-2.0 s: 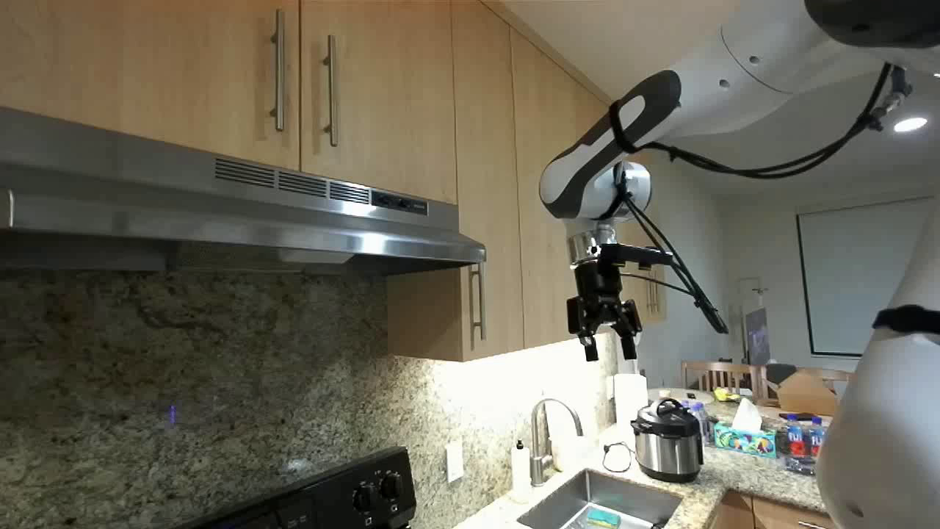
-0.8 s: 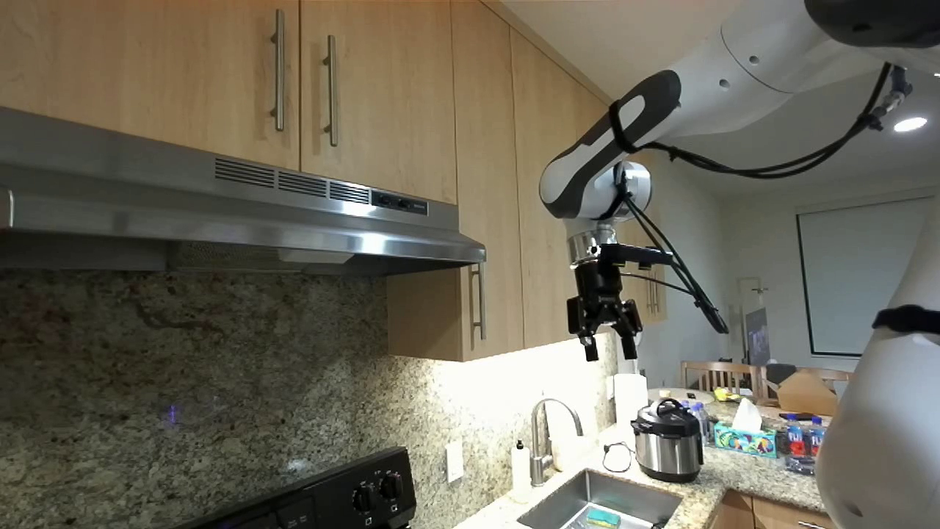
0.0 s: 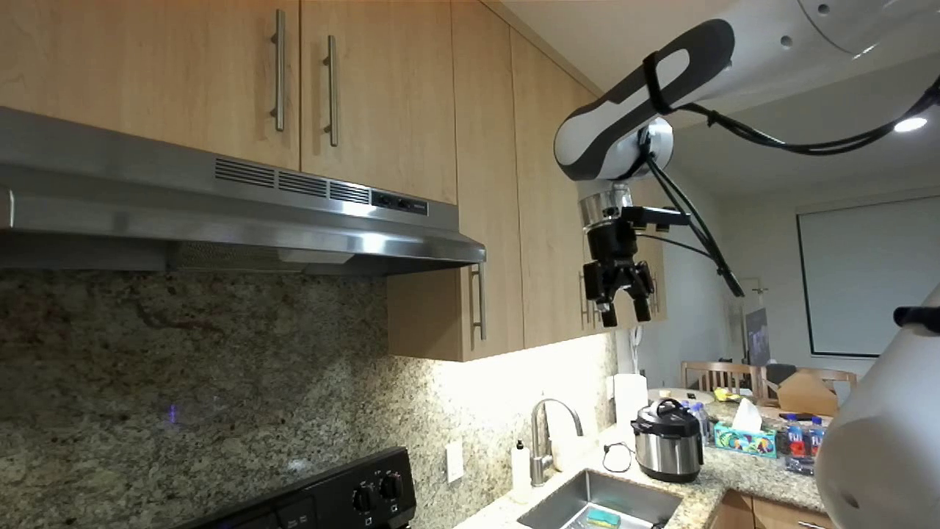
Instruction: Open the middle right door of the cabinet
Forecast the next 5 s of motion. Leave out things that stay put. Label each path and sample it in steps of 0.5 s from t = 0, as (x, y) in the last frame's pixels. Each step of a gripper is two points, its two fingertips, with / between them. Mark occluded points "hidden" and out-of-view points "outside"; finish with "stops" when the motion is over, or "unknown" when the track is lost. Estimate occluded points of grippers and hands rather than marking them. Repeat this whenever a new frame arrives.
gripper: (644, 321)/(613, 327) (624, 264)/(595, 270) (530, 191)/(500, 197) (473, 163)/(436, 170) (449, 148)/(402, 148) (410, 89)/(355, 82) (381, 69)/(324, 59) (383, 69)/(327, 62) (374, 77)/(321, 71) (375, 89)/(326, 87) (372, 96)/(325, 93)

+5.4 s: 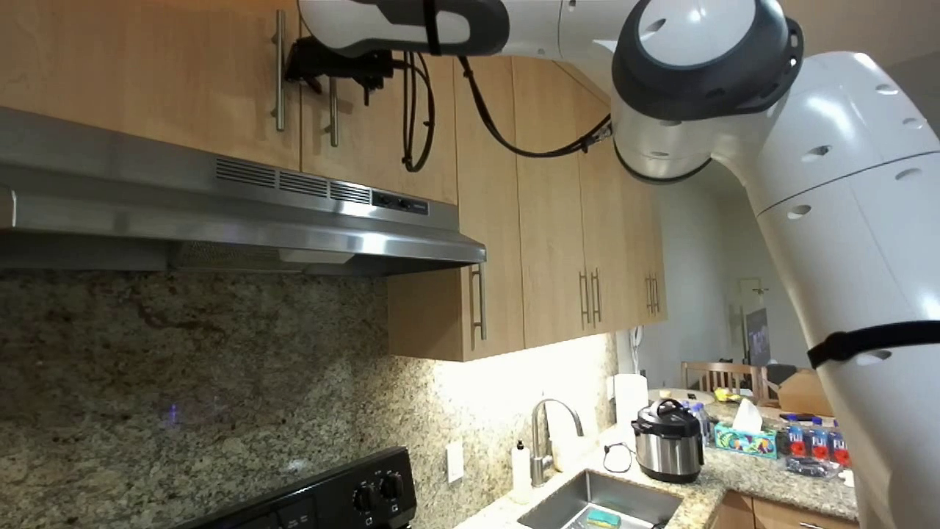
wooden cabinet door with metal bar handle: (380, 88) (381, 88) (382, 88) (386, 86) (395, 85) (405, 83) (419, 82) (438, 80) (458, 79) (472, 79) (488, 81)
gripper: (366, 101)/(319, 99) (384, 98)/(339, 91) (384, 97)/(338, 88) (398, 83)/(350, 77) (414, 60)/(364, 53) (431, 61)/(383, 48) (452, 55)/(405, 43) (490, 49)/(443, 39) (522, 50)/(479, 40) (536, 56)/(500, 43) (553, 66)/(527, 50)

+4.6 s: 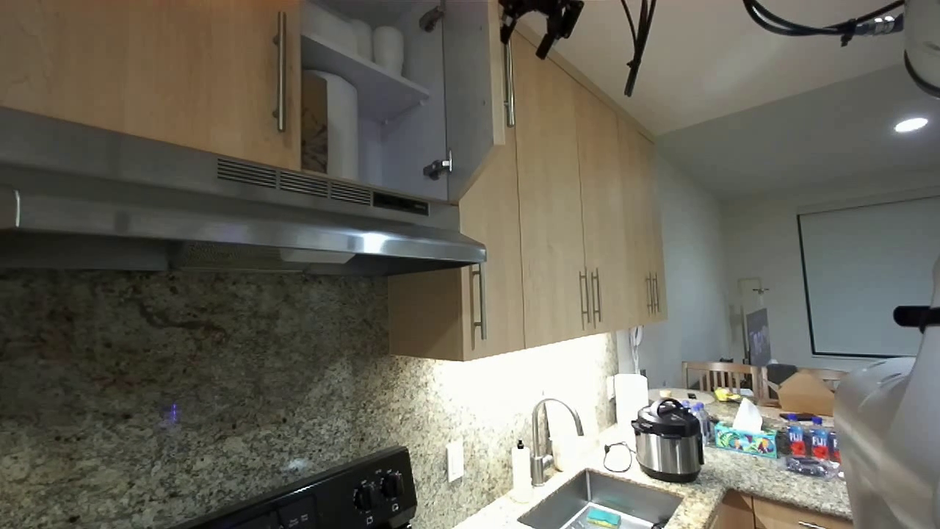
wooden cabinet door with metal bar handle: (474, 79) (491, 81) (502, 84) (504, 84) stops
gripper: (539, 58)/(504, 44) (557, 69)/(533, 52) (565, 78)/(550, 61) (561, 86)/(551, 67) (557, 90)/(549, 70) (564, 93)/(554, 72) (568, 95)/(557, 73) (571, 96)/(559, 73) (572, 96)/(560, 73) stops

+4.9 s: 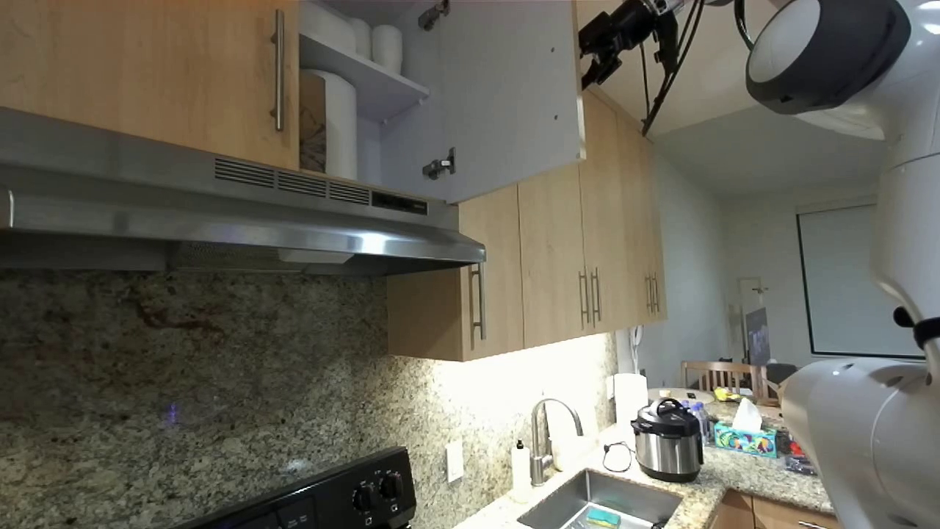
gripper: (574, 92)/(563, 69) (585, 78)/(576, 55) (634, 55)/(625, 32) (748, 42)/(744, 17) (689, 69)/(683, 46) (627, 38)/(626, 19) (562, 29)/(565, 10) (467, 120)/(444, 103) (497, 242)/(467, 240) (508, 260)/(477, 260) unknown

